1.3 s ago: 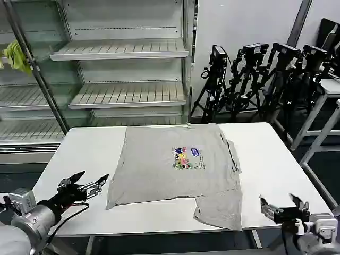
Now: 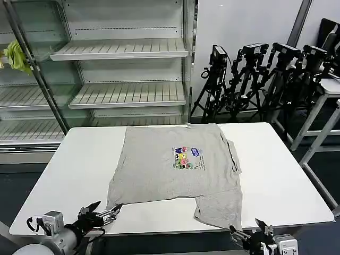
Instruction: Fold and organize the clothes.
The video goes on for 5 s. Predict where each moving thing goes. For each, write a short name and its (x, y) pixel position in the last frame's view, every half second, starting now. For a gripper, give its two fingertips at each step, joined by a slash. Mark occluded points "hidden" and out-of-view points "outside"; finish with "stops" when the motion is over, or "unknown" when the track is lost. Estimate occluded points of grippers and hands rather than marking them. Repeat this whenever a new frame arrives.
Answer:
grey printed T-shirt: (180, 170) (180, 170) (180, 170) (180, 170) (180, 170) (180, 171) (180, 172) (179, 167) (178, 162) (177, 156) (175, 154)
robot's left gripper: (103, 199)/(121, 201) (105, 202)/(123, 203) (106, 202)/(123, 204) (114, 204)/(117, 205) (115, 205)/(115, 205) (114, 206)/(115, 206) (109, 203)/(110, 203) (109, 195)/(110, 195) (110, 175)/(110, 175) (111, 160)/(111, 160) (114, 154)/(114, 154)
robot's right gripper: (228, 222)/(250, 218) (228, 224)/(249, 220) (229, 224)/(242, 222) (237, 225)/(237, 225) (237, 226)/(237, 226) (238, 226)/(238, 226) (247, 220)/(247, 220) (248, 197)/(248, 197) (244, 175)/(244, 175) (240, 155)/(240, 155) (233, 144)/(233, 144)

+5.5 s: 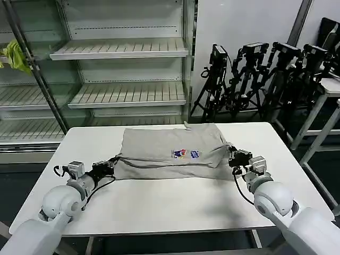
grey printed T-shirt: (175, 154) (175, 154) (175, 154) (175, 154) (175, 154) (175, 154) (175, 154) (175, 154) (176, 155) (178, 163) (180, 173)
robot's left gripper: (117, 155)/(120, 155) (106, 154)/(122, 156) (102, 160)/(119, 162) (109, 171)/(125, 174) (111, 174)/(127, 176) (110, 174)/(126, 176) (118, 175)/(120, 176) (119, 176)/(119, 176) (116, 179)/(117, 179) (114, 191)/(115, 191) (114, 207)/(114, 207)
robot's right gripper: (229, 146)/(229, 146) (228, 145)/(245, 140) (239, 157)/(258, 151) (235, 176)/(254, 171) (232, 179)/(251, 175) (227, 176)/(245, 172) (234, 175)/(234, 175) (234, 176)/(234, 176) (237, 179)/(237, 179) (244, 187)/(244, 187) (252, 197)/(252, 197)

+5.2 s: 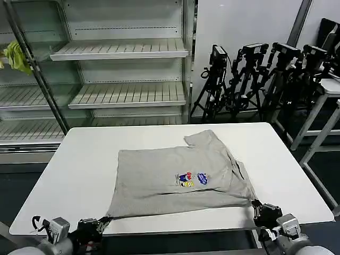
grey printed T-shirt: (181, 177) (181, 185) (183, 188) stops
robot's left gripper: (112, 214)/(113, 215) (108, 226)/(109, 227) (98, 224)/(116, 233) (94, 214)/(113, 223) (86, 175)/(106, 182) (97, 157)/(114, 163) (109, 151)/(125, 156) (119, 153)/(132, 158) (120, 152)/(133, 157) (113, 154)/(128, 158) (116, 156)/(126, 159)
robot's right gripper: (254, 201)/(254, 201) (259, 209)/(259, 209) (252, 216)/(271, 206) (253, 199)/(274, 190) (253, 157)/(274, 151) (225, 135)/(242, 131) (209, 134)/(224, 131) (209, 136)/(224, 132) (208, 139)/(222, 136) stops

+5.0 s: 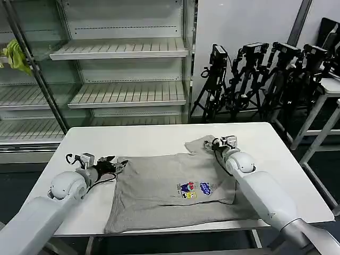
grey printed T-shirt: (183, 189) (180, 187) (180, 186) (180, 186) (179, 186) (179, 186) (180, 192) (182, 199) stops
robot's left gripper: (116, 156)/(126, 159) (119, 157)/(123, 159) (119, 158)/(120, 159) (120, 155)/(121, 156) (117, 153)/(118, 154) (109, 158)/(110, 159) (115, 177)/(116, 177) (118, 190)/(119, 190) (117, 189)/(118, 190) (113, 178)/(114, 179) (109, 178)/(121, 185)
robot's right gripper: (208, 140)/(221, 138) (213, 140)/(215, 140) (214, 140)/(214, 140) (215, 136)/(215, 136) (220, 130)/(220, 130) (229, 138)/(229, 138) (236, 152)/(236, 152) (236, 169)/(236, 169) (240, 176)/(240, 176) (243, 178)/(243, 178) (235, 181)/(252, 174)

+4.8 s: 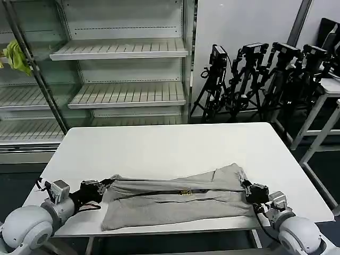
grey printed T-shirt: (181, 200) (183, 201) (183, 201) (183, 201) (182, 200) (180, 199) (178, 197) (146, 195) (134, 193) (138, 193) (144, 192)
robot's left gripper: (113, 177)/(114, 178) (107, 179)/(123, 190) (108, 183)/(124, 192) (108, 193)/(125, 199) (117, 201)/(119, 202) (120, 204)/(121, 205) (116, 200)/(117, 200) (83, 183)/(84, 183) (52, 169)/(53, 170) (92, 166)/(93, 167) (128, 167)/(129, 168)
robot's right gripper: (242, 180)/(243, 179) (238, 177)/(255, 170) (247, 156)/(266, 151) (256, 140)/(277, 136) (255, 138)/(277, 134) (255, 139)/(277, 135) (255, 139)/(278, 135) (253, 137)/(275, 133) (249, 135)/(271, 131) (253, 138)/(275, 133) (257, 144)/(280, 139)

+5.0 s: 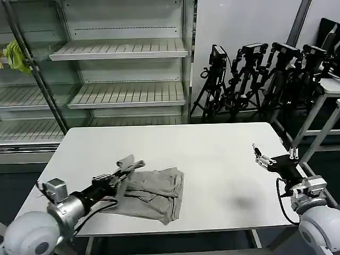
grey printed T-shirt: (144, 192) (147, 194) (150, 195) (152, 196) (152, 197) (152, 197) (150, 196) (147, 196) (145, 195) (108, 190) (67, 176)
robot's left gripper: (128, 167)/(129, 168) (151, 171)/(152, 171) (156, 175)/(172, 183) (157, 169)/(174, 177) (129, 165)/(146, 171) (113, 184)/(130, 187) (121, 193)/(121, 193) (123, 195)/(123, 195) (119, 193)/(120, 194) (83, 186)/(84, 186) (29, 159)/(30, 160)
robot's right gripper: (257, 144)/(280, 139) (256, 148)/(279, 142) (255, 150)/(277, 145) (254, 151)/(277, 146) (251, 149)/(273, 143) (252, 147)/(274, 142) (250, 148)/(273, 143) (250, 149)/(272, 144) (250, 148)/(272, 143) (247, 144)/(269, 139) (249, 139)/(271, 135)

